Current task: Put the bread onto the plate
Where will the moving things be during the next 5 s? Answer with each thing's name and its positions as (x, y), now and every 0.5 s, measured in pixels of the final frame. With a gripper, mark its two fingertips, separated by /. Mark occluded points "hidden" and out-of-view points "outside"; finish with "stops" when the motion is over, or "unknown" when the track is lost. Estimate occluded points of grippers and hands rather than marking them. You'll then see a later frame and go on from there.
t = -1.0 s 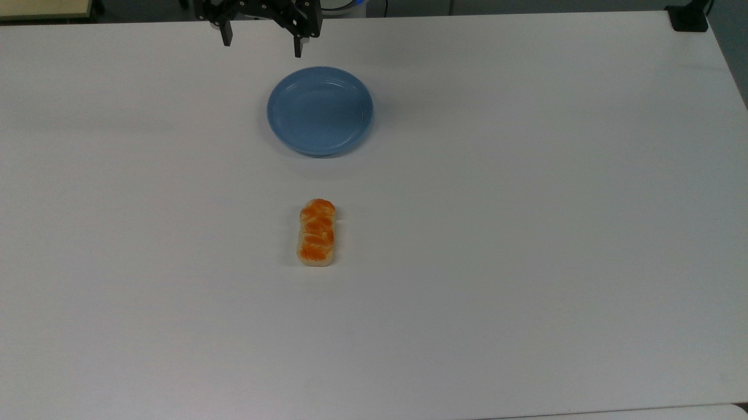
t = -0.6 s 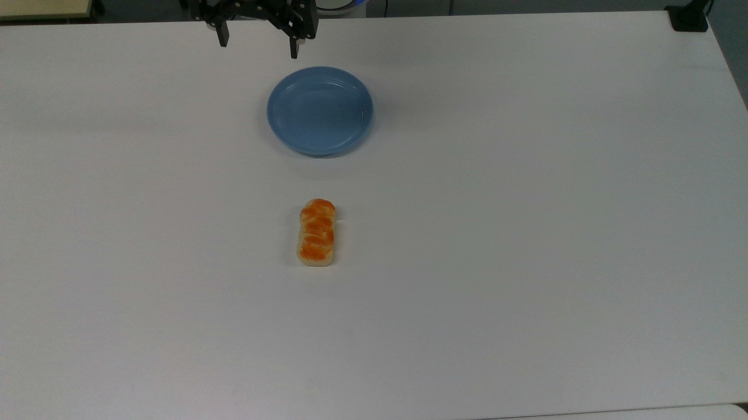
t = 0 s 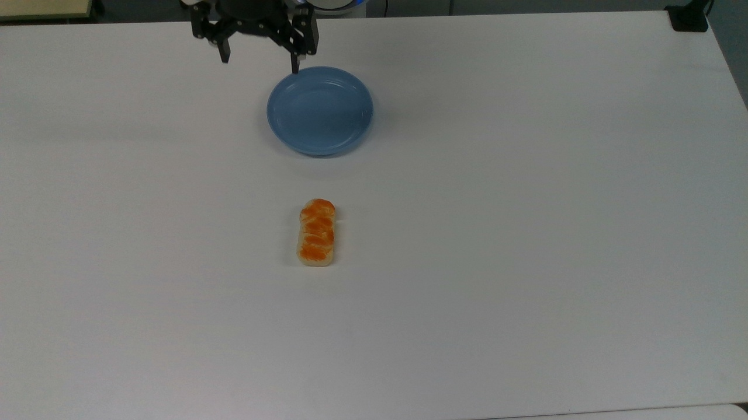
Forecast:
golden bread loaf: (317, 232) (317, 232) (317, 232) (317, 232) (317, 232) (318, 235) (312, 209) (310, 150) (316, 111) (323, 107) (322, 109)
gripper: (231, 61)/(293, 70) (239, 123)/(299, 130) (294, 193)/(349, 196) (294, 226)/(346, 229) (293, 239)/(340, 245) (310, 247)/(335, 251) (302, 229)/(323, 231) (303, 157)/(324, 158) (309, 120)/(330, 121) (303, 115)/(343, 116) (298, 113)/(346, 114)

